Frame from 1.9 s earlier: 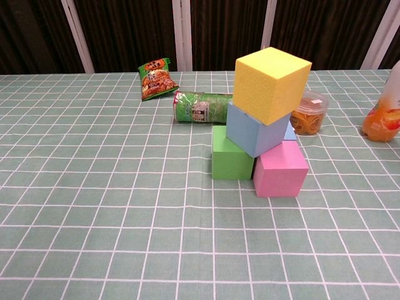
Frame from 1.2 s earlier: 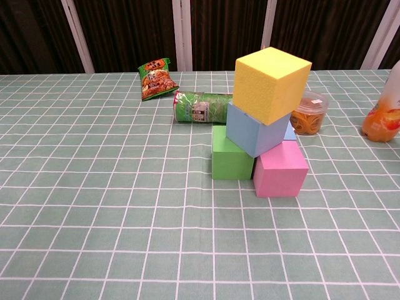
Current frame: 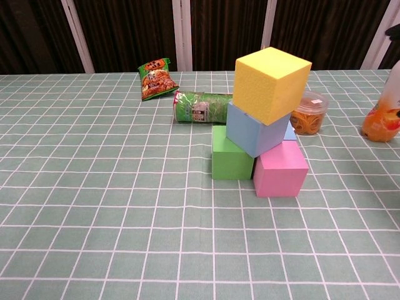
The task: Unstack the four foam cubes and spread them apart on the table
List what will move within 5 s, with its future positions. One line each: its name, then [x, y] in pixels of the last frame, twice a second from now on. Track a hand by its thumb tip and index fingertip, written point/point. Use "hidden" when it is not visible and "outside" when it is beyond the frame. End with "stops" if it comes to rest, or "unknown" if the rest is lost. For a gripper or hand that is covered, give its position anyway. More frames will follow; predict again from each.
yellow foam cube: [271, 85] [271, 85] [271, 85] [271, 85] [271, 85] [270, 85] [270, 84] [272, 82] [275, 80] [265, 65] [221, 43]
five-fingered robot hand: [398, 114]/[386, 32] [333, 118]/[318, 47] [300, 112]/[280, 36] [273, 109]/[249, 31] [267, 111]/[237, 36] [269, 110]/[234, 43] [261, 108]/[228, 52] [264, 108]/[235, 56] [268, 107]/[242, 54] [257, 91]/[231, 40] [202, 62]/[184, 11]

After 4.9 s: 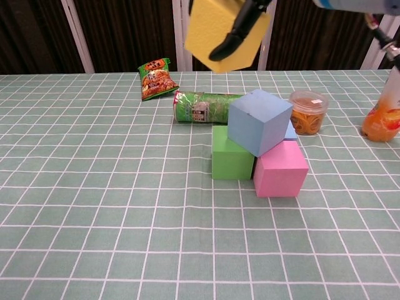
yellow foam cube: [227, 31] [196, 92] [139, 113] [110, 113] stops
blue foam cube: [259, 122] [259, 122] [259, 122] [259, 122] [259, 122] [258, 122] [253, 121] [257, 118] [238, 104] [194, 129] [144, 175]
green foam cube: [233, 152] [233, 152] [233, 152] [233, 152] [233, 152] [232, 152] [226, 150] stops
five-fingered robot hand: [211, 58]/[191, 13] [167, 78]/[155, 7] [183, 79]/[178, 2] [230, 99]/[210, 27] [259, 122]/[220, 54] [274, 131]/[225, 70] [256, 136]/[214, 89] [256, 139]/[222, 103] [232, 125]/[207, 88] [183, 132]/[161, 70] [152, 140]/[131, 56]

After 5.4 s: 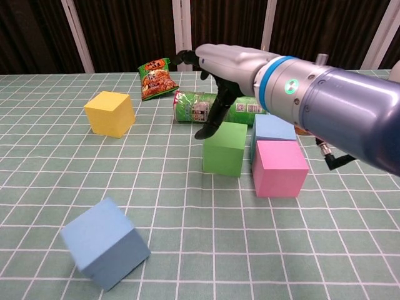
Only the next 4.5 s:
green foam cube: [224, 149] [224, 149] [228, 152] [244, 150] [284, 134] [304, 112] [249, 113] [207, 122] [201, 131] [201, 131]
pink foam cube: [280, 168] [280, 168] [280, 168] [288, 168] [307, 168] [319, 166] stops
blue foam cube: [273, 140] [273, 140] [274, 140] [288, 138] [328, 130] [348, 124] [342, 126] stops
five-fingered robot hand: [196, 136]/[173, 62] [219, 148]/[202, 81] [214, 154]/[202, 89] [223, 154]/[213, 90] [265, 140]/[249, 81] [286, 122]/[261, 65] [229, 120]/[213, 58] [190, 116]/[182, 47] [233, 96]/[223, 21] [294, 76]/[283, 0]

